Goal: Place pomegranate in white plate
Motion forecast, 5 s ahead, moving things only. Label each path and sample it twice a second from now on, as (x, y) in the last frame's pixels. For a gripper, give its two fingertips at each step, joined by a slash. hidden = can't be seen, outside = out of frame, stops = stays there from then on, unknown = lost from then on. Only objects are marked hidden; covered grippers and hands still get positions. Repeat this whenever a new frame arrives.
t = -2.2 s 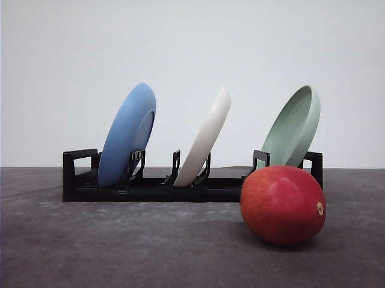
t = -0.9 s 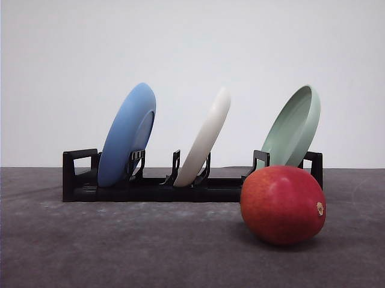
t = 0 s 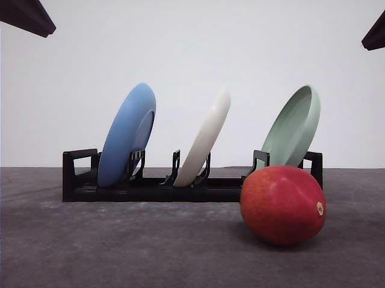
white plate: (203, 137) (203, 137) (203, 137) (203, 137) (203, 137) (203, 137) (206, 117) (182, 89) (140, 65) (110, 111) (129, 165)
robot's left gripper: (49, 17)/(57, 11) (67, 4)/outside (157, 21)/(177, 16) (214, 78)/(235, 76) (224, 106)/(244, 106) (236, 102)/(236, 102) (232, 74)/(233, 74) (240, 16)/(241, 15) outside (165, 11)/(165, 10) (204, 130)/(205, 130)
robot's right gripper: (366, 36)/(371, 40) (355, 24)/(375, 41) stops

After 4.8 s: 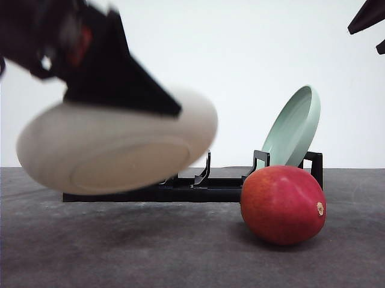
white plate: (117, 139) (146, 203) (132, 216) (119, 228) (113, 233) stops
red pomegranate: (283, 205) (284, 206) (284, 206) (284, 206) (284, 206) (284, 206) (284, 206) (281, 196) (245, 158) (153, 168) (144, 203)
robot's left gripper: (194, 85)/(194, 85) (215, 188)/(216, 189) (192, 193)/(202, 211) (89, 118)/(106, 114) outside/(21, 89) outside/(2, 81) outside/(2, 81) outside/(3, 80) outside/(3, 80) outside/(4, 79) outside/(10, 72)
robot's right gripper: (356, 26)/(377, 43) (356, 26)/(377, 43) (356, 26)/(377, 43) (356, 26)/(377, 43) (362, 38)/(384, 56) (323, 91)/(355, 117) (256, 151)/(304, 172) (256, 203)/(293, 215) (212, 122)/(243, 136) (117, 169)/(154, 180) (100, 196)/(157, 208)

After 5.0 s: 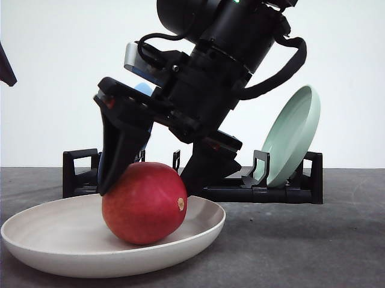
robot's left gripper: outside/(10, 72) outside/(10, 73) outside/(10, 73) outside outside outside outside outside stops
robot's right gripper: (100, 198)/(158, 209) (145, 97)/(188, 114) (305, 97)/(342, 108) (377, 110)/(379, 110) (377, 110)/(378, 110) (377, 110)/(378, 110) (377, 110)/(378, 110) (377, 110)/(378, 110) (377, 110)/(378, 110) outside outside

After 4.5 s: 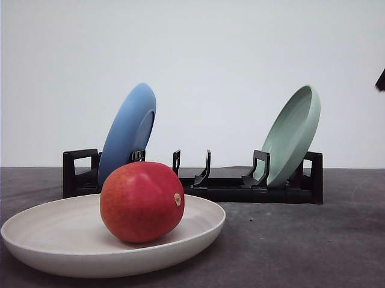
robot's right gripper: (381, 98)/(382, 98) outside outside stops

